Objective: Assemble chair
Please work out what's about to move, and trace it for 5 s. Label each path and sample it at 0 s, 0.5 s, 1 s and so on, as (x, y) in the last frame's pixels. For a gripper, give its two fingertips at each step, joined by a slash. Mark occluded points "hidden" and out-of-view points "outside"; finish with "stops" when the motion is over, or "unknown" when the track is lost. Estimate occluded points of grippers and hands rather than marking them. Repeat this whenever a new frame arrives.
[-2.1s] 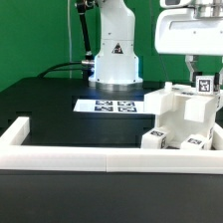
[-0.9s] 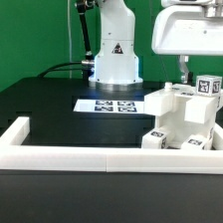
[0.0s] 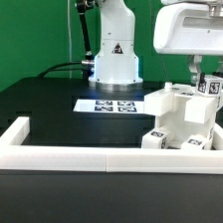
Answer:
white chair assembly: (185, 117) (185, 117) (186, 117) (187, 117) (189, 117) stops
gripper: (199, 82)/(217, 82) (200, 82)/(216, 82) (201, 82)/(218, 83) (203, 82)/(219, 83) (206, 82)/(220, 83) (197, 81)/outside (195, 82)/outside (196, 82)/outside (205, 82)/(220, 82) stops

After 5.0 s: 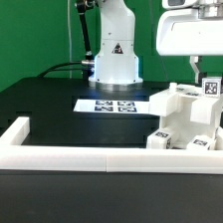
gripper: (205, 82)/(221, 83) (206, 82)/(221, 83) (208, 82)/(220, 83) (198, 82)/outside (198, 82)/outside (197, 82)/outside (199, 82)/outside (205, 82)/(221, 82) (205, 82)/(221, 83) (206, 82)/(221, 83) (209, 82)/(220, 83)

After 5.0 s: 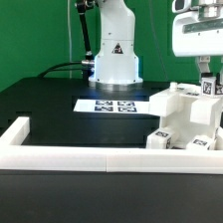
gripper: (209, 82)/(220, 83) (203, 82)/outside (198, 81)/outside (196, 82)/outside (201, 82)/outside (207, 82)/outside (205, 83)/(221, 83) (208, 82)/(221, 83) (201, 81)/outside (202, 68)/outside (205, 70)/outside

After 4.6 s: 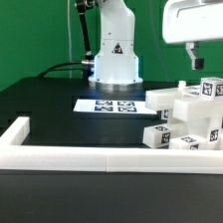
gripper: (205, 68)/outside (205, 69)/outside (199, 60)/outside (193, 63)/outside (183, 63)/(219, 62) (161, 66)/(194, 65) (155, 70)/(188, 69) (155, 77)/(186, 76) (160, 83)/(190, 82) (160, 84)/(190, 83) (157, 94)/(185, 94)

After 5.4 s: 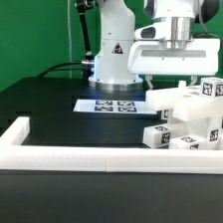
white tagged cube nut: (169, 113) (169, 113) (169, 113) (170, 113) (169, 109) (170, 94) (170, 83) (172, 65) (172, 64) (182, 64) (183, 69)
gripper: (157, 95)/(185, 96) (161, 106)/(188, 107) (157, 111)/(184, 112) (165, 111)/(176, 112) (164, 111)/(176, 111) (166, 83)/(178, 83) (165, 83)/(177, 83) (161, 64)/(175, 63) (162, 64)/(176, 63) (174, 63)/(188, 63) (173, 68)/(187, 68)

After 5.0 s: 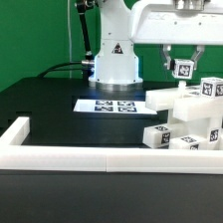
white chair assembly: (192, 117) (192, 117) (192, 118) (191, 118) (192, 118) (193, 118) (192, 118) (190, 118) (187, 117) stops
white tagged cube nut: (213, 88) (213, 88) (213, 88) (212, 88) (214, 89) (214, 89) (214, 89) (210, 88) (204, 88) (203, 88) (202, 88)
white tagged cube nut: (183, 69) (184, 72) (184, 75) (182, 77) (183, 78) (183, 78) (182, 78) (179, 78) stops
gripper: (173, 68)/(187, 68) (174, 73)/(188, 74) (174, 75)/(188, 75) (172, 77)/(187, 77) (173, 78)/(187, 78) (173, 78)/(187, 78) (174, 78)/(189, 78) (175, 77)/(191, 78) (178, 77)/(192, 78) (173, 77)/(200, 79) (168, 77)/(203, 78)

